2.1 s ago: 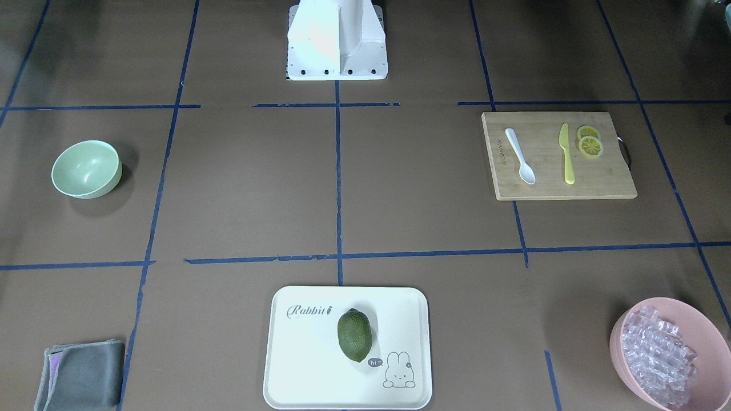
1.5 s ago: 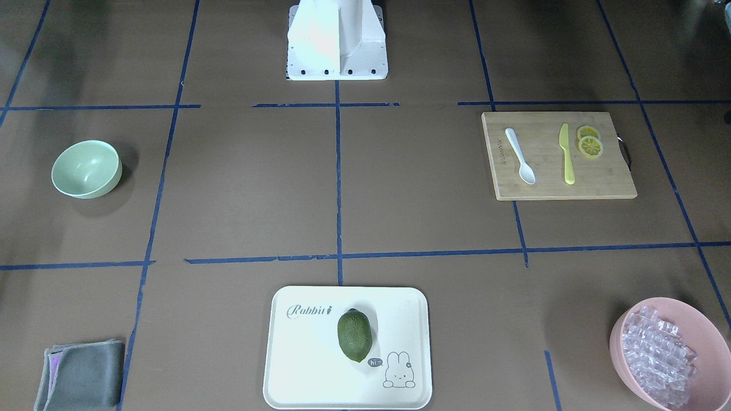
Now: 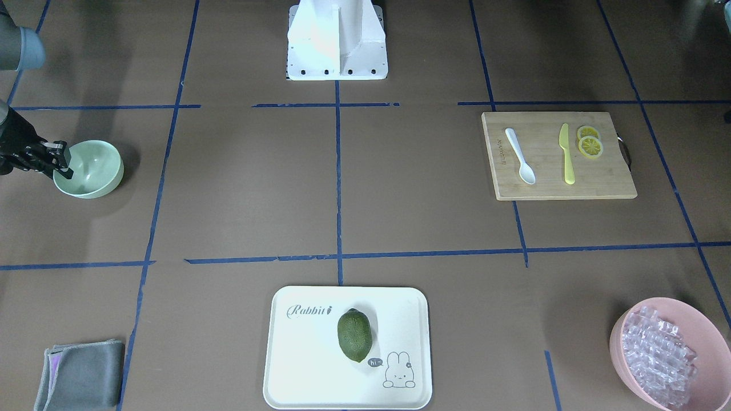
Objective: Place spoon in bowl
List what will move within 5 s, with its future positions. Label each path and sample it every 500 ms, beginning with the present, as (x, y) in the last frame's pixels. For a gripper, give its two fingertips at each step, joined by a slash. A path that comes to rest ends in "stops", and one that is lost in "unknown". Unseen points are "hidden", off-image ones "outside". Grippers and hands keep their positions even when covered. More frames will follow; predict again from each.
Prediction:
mint green bowl: (89, 169) (141, 174) (210, 175) (315, 170) (330, 173) (339, 175) stops
robot's left gripper: outside/(728, 120) outside/(728, 120) outside/(728, 120) outside/(728, 120) outside/(728, 120) outside/(728, 121) outside/(728, 122) outside/(728, 122) outside outside (715, 157)/(669, 146)
robot's right gripper: (54, 173)/(46, 174) (74, 167)/(72, 167) (187, 173)/(185, 173) (285, 164)/(283, 164) (311, 171)/(310, 171) (312, 171)/(309, 171) (323, 168)/(297, 163) (267, 191)/(222, 185) (83, 222)/(24, 227) outside outside

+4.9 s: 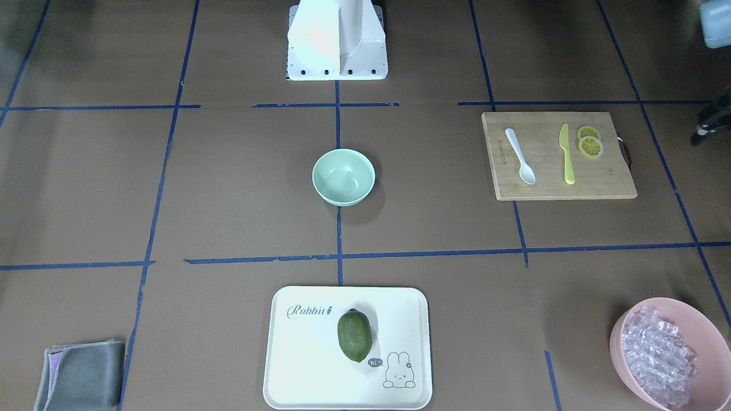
robot's left gripper: outside/(697, 143) (641, 162)/(599, 158) (589, 158)/(553, 158) (556, 152)/(521, 154) (545, 151)/(510, 152) (533, 155)/(510, 156) (527, 157)/(511, 157) (525, 157)/(512, 157) (524, 157)/(512, 157) (522, 156)/(511, 157) (518, 155)/(512, 155)

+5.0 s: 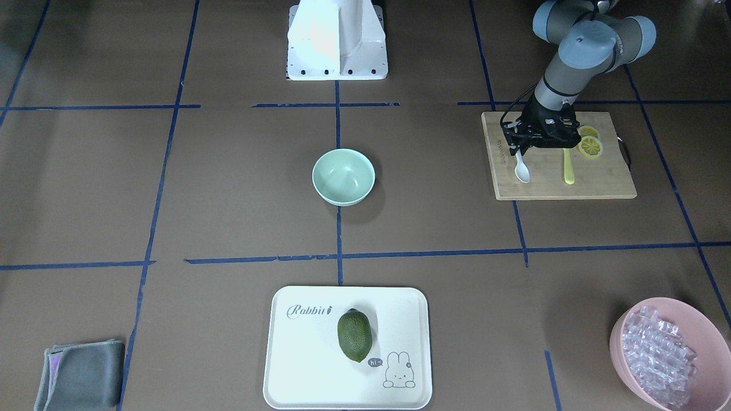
white plastic spoon: (519, 156) (494, 159) (441, 159) (389, 165) (342, 171) (344, 169) stops
robot's left gripper: (518, 155)/(511, 155) (499, 157)/(492, 155) (436, 157)/(429, 155) (367, 165)/(360, 163) (347, 170)/(338, 166) (359, 170)/(327, 157) (396, 172)/(357, 157) (477, 181)/(435, 168) (602, 181)/(558, 168) (723, 165)/(675, 154) outside/(722, 135)

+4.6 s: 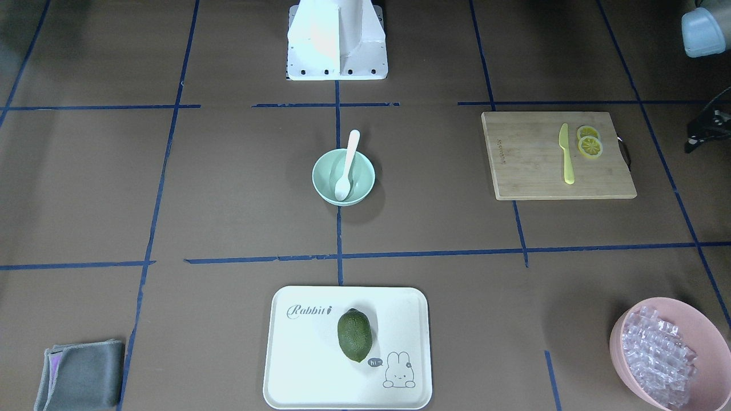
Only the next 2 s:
robot's left gripper: outside/(688, 151) outside/(725, 131) outside outside outside

